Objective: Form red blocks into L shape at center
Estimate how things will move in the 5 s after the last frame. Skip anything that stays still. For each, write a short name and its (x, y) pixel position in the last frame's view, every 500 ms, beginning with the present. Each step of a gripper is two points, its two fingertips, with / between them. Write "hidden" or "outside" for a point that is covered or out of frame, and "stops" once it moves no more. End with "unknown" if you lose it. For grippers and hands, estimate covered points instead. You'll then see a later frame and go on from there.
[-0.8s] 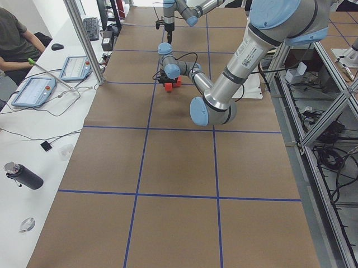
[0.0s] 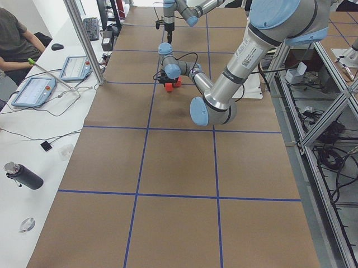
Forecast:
robot's left gripper: (172, 86)/(165, 86) (173, 86)/(166, 86) (173, 86)/(166, 86) (175, 85)/(164, 85) (177, 84)/(164, 84) (181, 87)/(168, 88) (182, 89)/(170, 89) (184, 89)/(172, 89) stops

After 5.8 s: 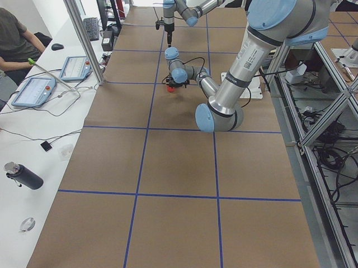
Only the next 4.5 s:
robot's left gripper: (184, 88)/(172, 89) (181, 94)/(168, 93) (176, 114)/(164, 108) (165, 146)/(159, 133) (153, 173)/(150, 155) (151, 174)/(150, 156) (151, 174)/(150, 155) (152, 175)/(150, 157) (149, 167)/(148, 149) (147, 164)/(147, 146)
robot's right gripper: (170, 48)/(171, 42) (169, 46)/(170, 40) (165, 34)/(167, 29) (167, 19)/(168, 15) (163, 14)/(164, 9) (162, 13)/(162, 8) (163, 14)/(164, 9) (168, 9)/(168, 5) stops

